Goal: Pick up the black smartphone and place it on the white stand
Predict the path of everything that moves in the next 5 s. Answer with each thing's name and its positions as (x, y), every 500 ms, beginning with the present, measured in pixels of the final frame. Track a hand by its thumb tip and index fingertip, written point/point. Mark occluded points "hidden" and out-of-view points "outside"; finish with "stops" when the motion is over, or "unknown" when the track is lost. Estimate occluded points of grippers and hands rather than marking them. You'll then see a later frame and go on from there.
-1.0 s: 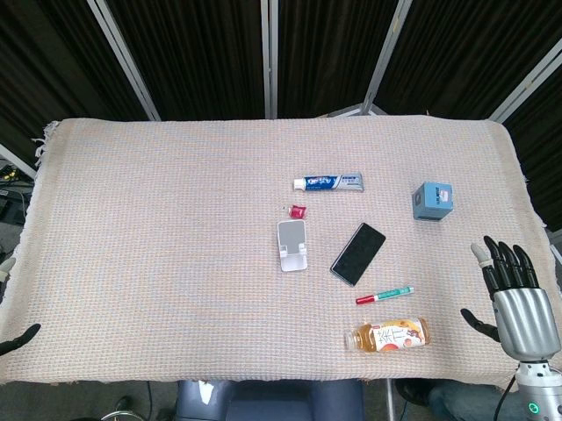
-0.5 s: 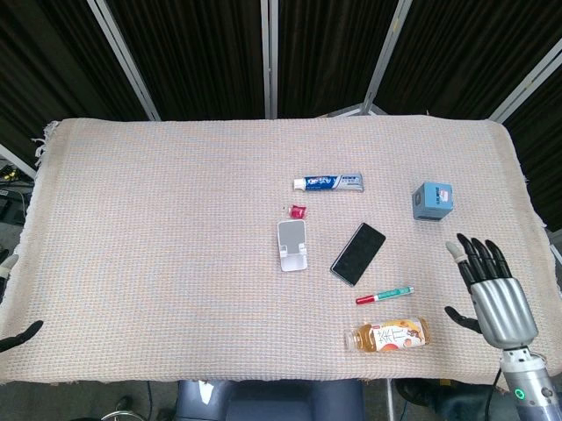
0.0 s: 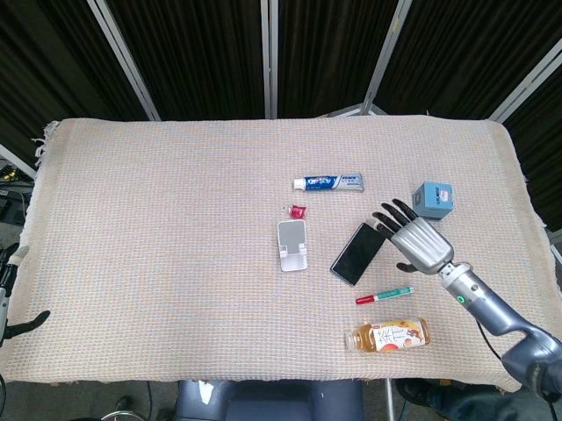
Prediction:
black smartphone: (358, 254) (358, 254) (356, 253) (355, 253) (355, 253) (362, 234) (339, 211) (302, 214) (287, 223) (291, 227) (293, 223)
left robot hand: (48, 312)/(26, 248) (45, 308)/(23, 246) (44, 309)/(21, 246) (45, 309)/(23, 246) (47, 308)/(25, 246) (50, 309)/(29, 245) (56, 312)/(36, 246) (46, 313)/(23, 249) (36, 316)/(11, 252) stops
right robot hand: (398, 266)/(368, 222) (370, 270)/(333, 245) (364, 268)/(324, 251) (366, 266)/(329, 250) (365, 264)/(335, 252) (372, 247)/(340, 237) (351, 223)/(317, 216) (317, 218)/(282, 213) (304, 223)/(264, 221) (306, 227)/(269, 225) (309, 223)/(271, 220)

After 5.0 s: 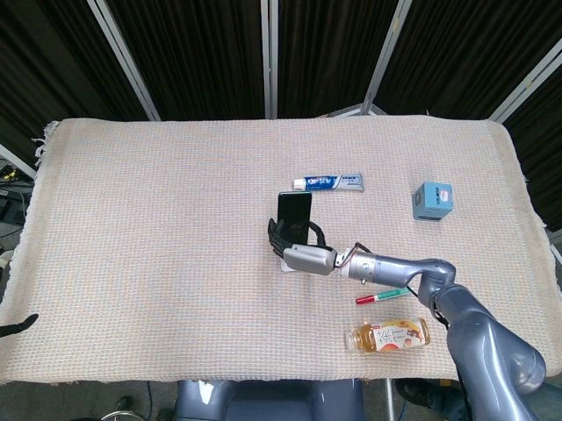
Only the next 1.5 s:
right robot hand: (309, 223)/(271, 220) (311, 224)/(270, 222) (310, 226)/(267, 225) (313, 226)/(269, 234)

